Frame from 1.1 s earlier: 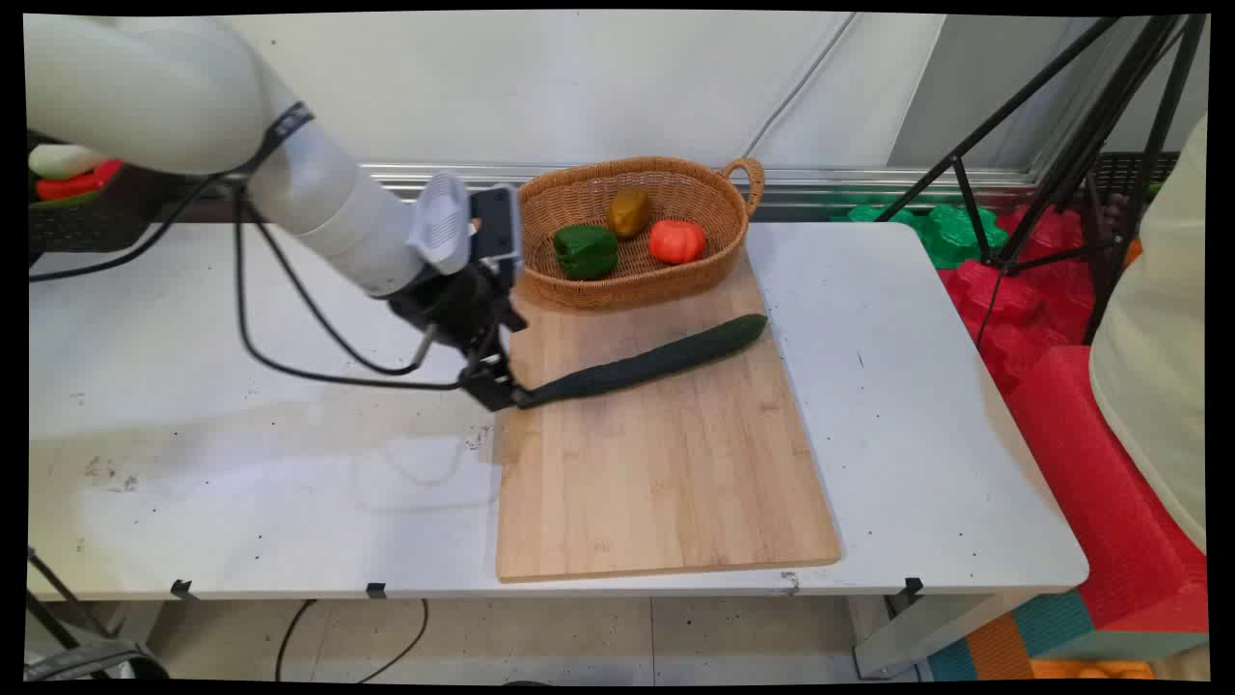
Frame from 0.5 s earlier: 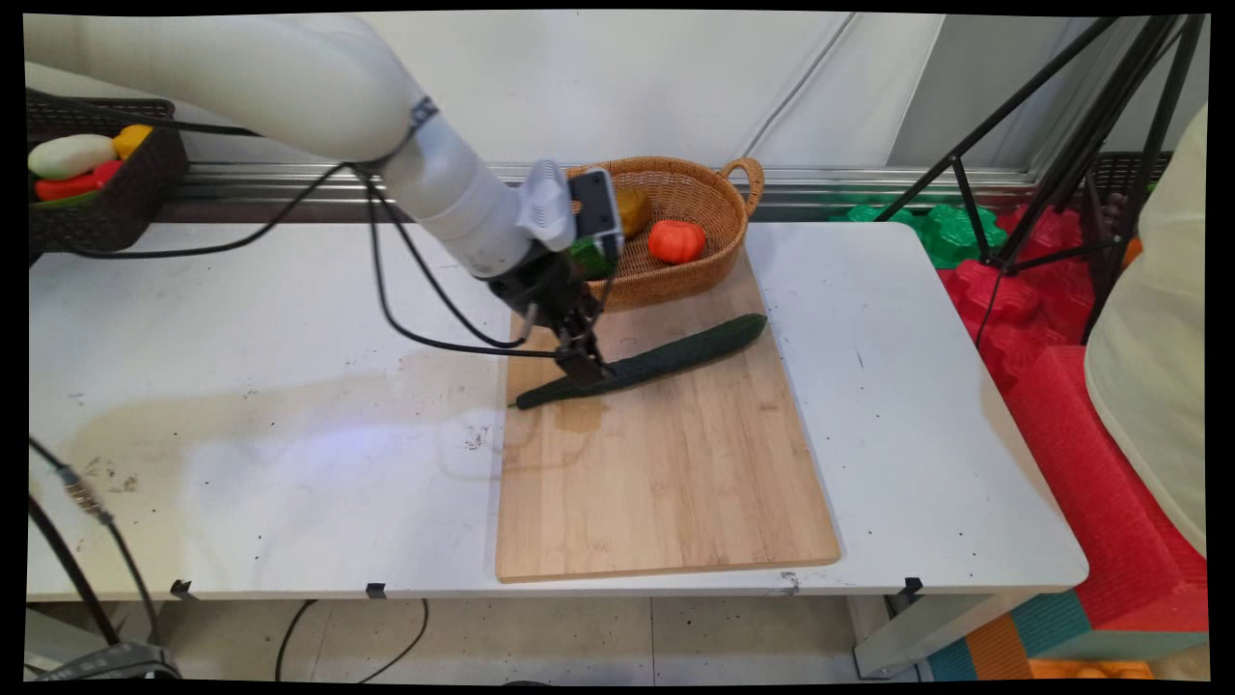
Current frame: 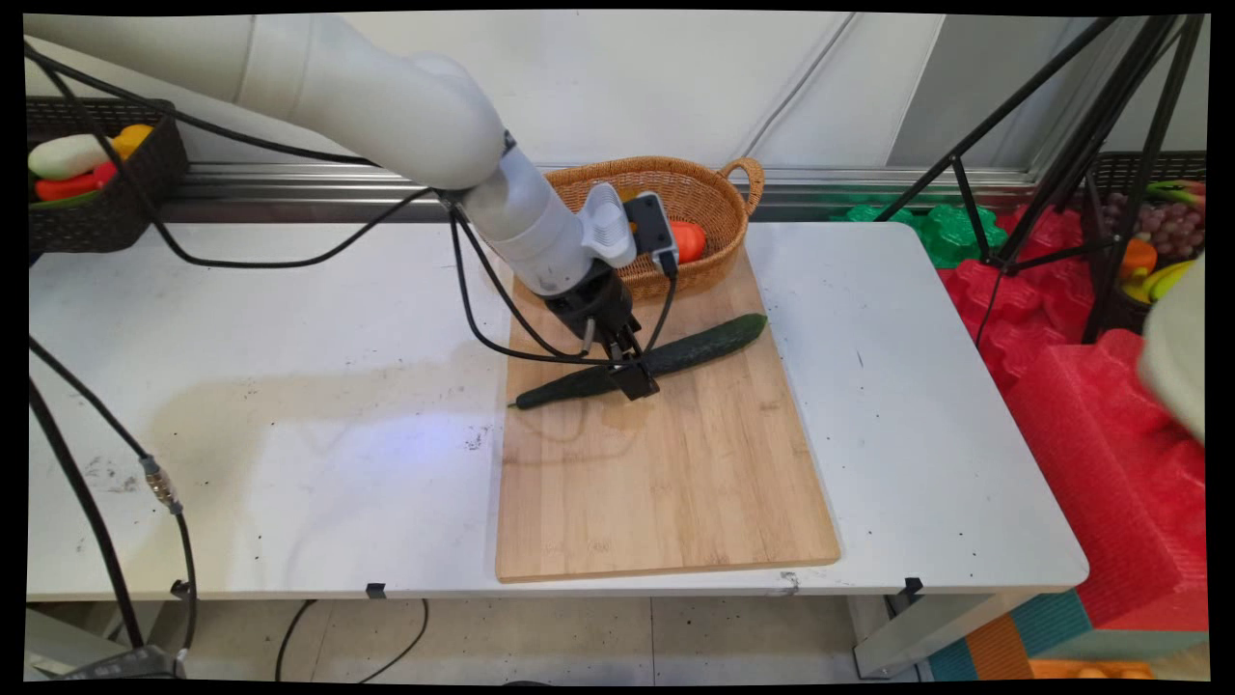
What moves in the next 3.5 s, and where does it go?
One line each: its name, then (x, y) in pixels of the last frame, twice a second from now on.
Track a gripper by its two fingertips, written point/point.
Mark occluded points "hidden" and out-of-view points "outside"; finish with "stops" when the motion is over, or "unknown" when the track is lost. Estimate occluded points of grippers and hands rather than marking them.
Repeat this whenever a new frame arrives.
long green cucumber: (646, 365) (648, 367) (648, 363) (646, 329) (637, 237) (618, 164) (603, 162) (607, 185)
black robot gripper: (645, 396)/(635, 361) (650, 400)/(638, 362) (646, 387)/(638, 358) (642, 347)/(636, 326) (633, 256)/(627, 235) (616, 181)/(611, 161) (605, 179)/(599, 157) (611, 199)/(605, 178)

